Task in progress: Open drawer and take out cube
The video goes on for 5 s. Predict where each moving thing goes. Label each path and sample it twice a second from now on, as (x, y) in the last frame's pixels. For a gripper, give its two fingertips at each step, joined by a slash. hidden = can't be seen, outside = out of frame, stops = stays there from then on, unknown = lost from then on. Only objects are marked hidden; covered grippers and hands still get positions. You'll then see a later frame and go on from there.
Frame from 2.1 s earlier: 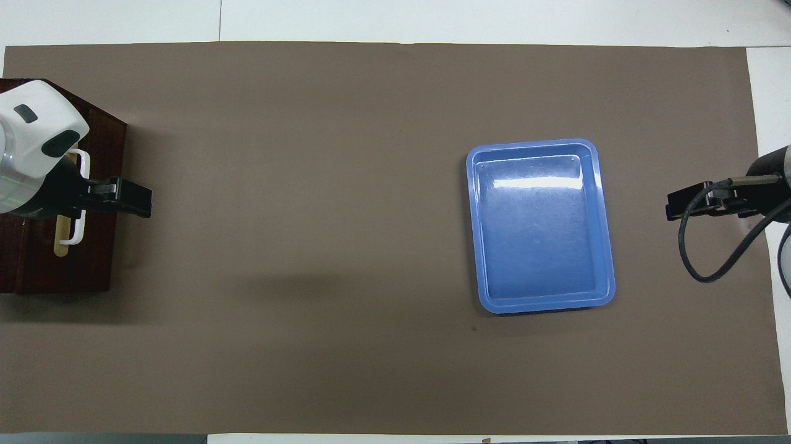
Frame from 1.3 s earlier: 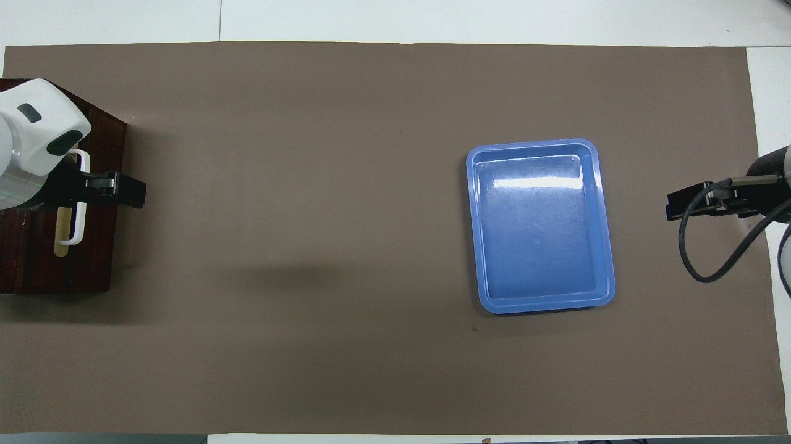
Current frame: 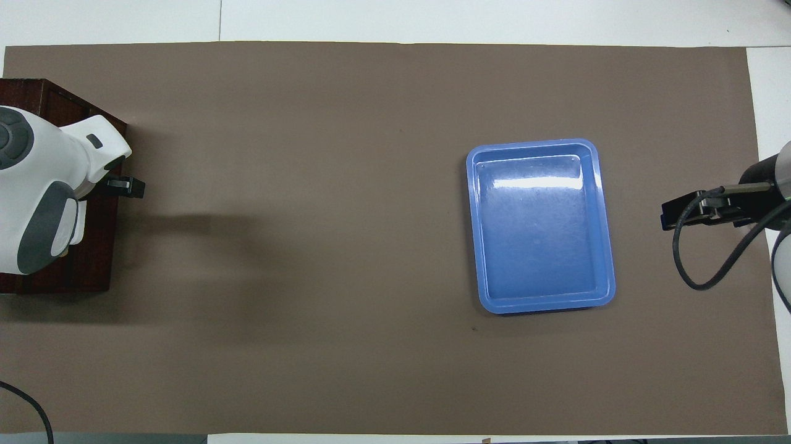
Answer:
wooden drawer with white handle: (59, 195) (59, 195) (69, 193) (81, 192) (90, 192) stops
robot's left gripper: (126, 190)/(69, 183) (133, 194)/(77, 186) (172, 194)/(119, 181) (202, 197)/(150, 184) (207, 198)/(153, 186) (153, 173)/(88, 181) (59, 171)/(7, 212) (70, 178)/(46, 233) (81, 177)/(68, 231) (79, 175)/(71, 227) (82, 175)/(76, 227)
robot's right gripper: (734, 218)/(667, 222) (731, 220)/(664, 223) (731, 220)/(664, 223) (715, 227)/(651, 224) (711, 233)/(647, 227) (712, 233)/(647, 227) (712, 233)/(647, 227) (711, 235)/(647, 227) (709, 236)/(645, 227) (706, 238)/(643, 226) (660, 253)/(605, 223)

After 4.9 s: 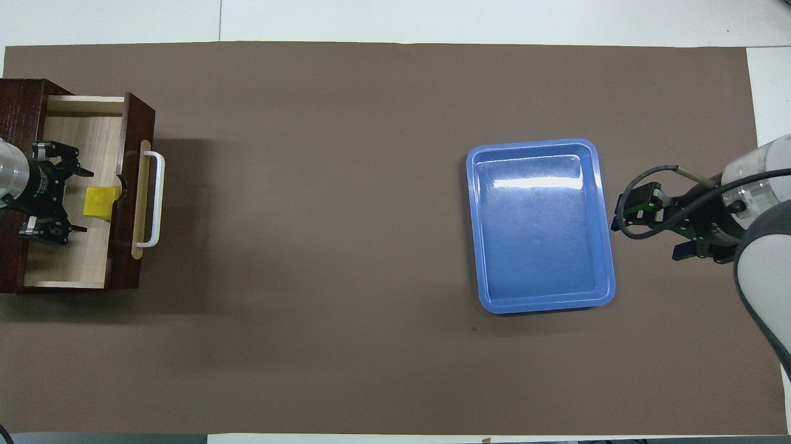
yellow cube: (103, 202) (102, 202) (96, 201) (106, 188) (196, 176) (299, 198) (330, 212) (342, 217) (342, 218) stops
robot's left gripper: (81, 174)/(75, 226) (90, 183)/(84, 227) (91, 189)/(87, 218) (66, 166)/(59, 198) (187, 154)/(186, 188) (304, 190)/(304, 221) (324, 199)/(324, 230) (327, 201)/(327, 232) (327, 201)/(327, 233) (327, 205)/(328, 236) (327, 209)/(328, 241)
robot's right gripper: (673, 251)/(616, 224) (618, 257)/(576, 212) (615, 258)/(575, 211) (615, 258)/(575, 211) (571, 252)/(543, 198) (457, 243)/(447, 189) (409, 257)/(403, 205) (376, 255)/(369, 205) (361, 255)/(353, 202) (356, 259)/(346, 206) (351, 242)/(346, 211)

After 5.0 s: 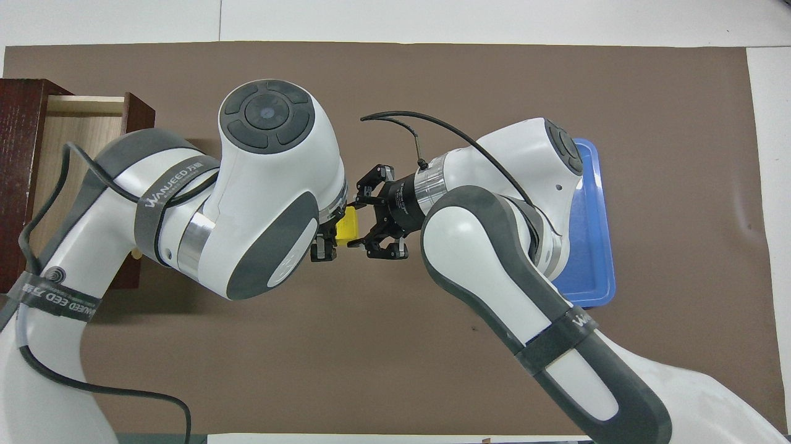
wooden drawer with white handle: (90, 192) (90, 192) (90, 192) (90, 192) (90, 192) (90, 192) (85, 194) (70, 194) (59, 195) stops
yellow cube: (342, 223) (342, 223) (341, 222) (340, 222) (348, 217) (435, 181) (515, 185) (548, 189) (568, 192) stops
robot's left gripper: (327, 209)/(328, 241) (327, 209)/(328, 241) (327, 208)/(328, 240) (296, 174)/(296, 230) (204, 155)/(196, 208) (162, 166)/(150, 216) (138, 161)/(122, 210) (67, 154)/(52, 204) (69, 155)/(52, 205) (135, 153)/(108, 206) (137, 195)/(78, 230)
robot's right gripper: (351, 242)/(346, 211) (351, 242)/(346, 211) (351, 241)/(346, 209) (351, 239)/(347, 207) (359, 234)/(354, 202) (440, 199)/(436, 168) (521, 199)/(516, 172) (559, 209)/(552, 184) (574, 205)/(568, 180) (572, 203)/(566, 179) (578, 212)/(567, 172)

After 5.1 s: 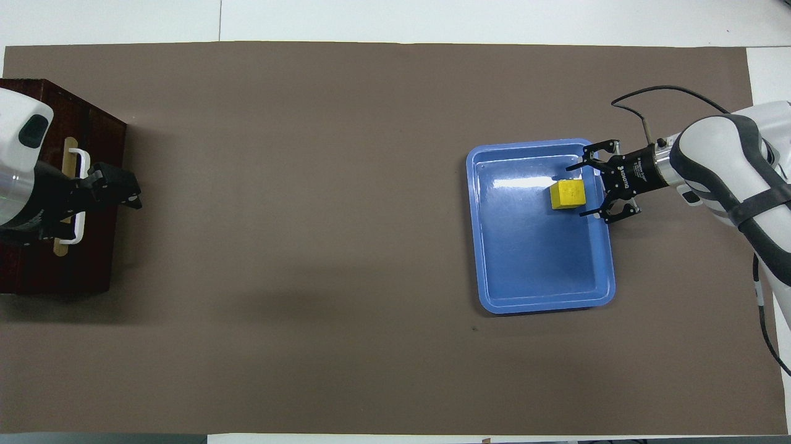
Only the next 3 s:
robot's left gripper: (128, 201)/(65, 229) (106, 219)/(40, 225) (125, 224)/(60, 221) (126, 228)/(61, 222) (119, 227)/(55, 223) stops
robot's right gripper: (579, 211)/(567, 170) (630, 196)/(600, 156) (708, 196)/(647, 186) (727, 228)/(658, 231) (741, 214)/(674, 213) stops

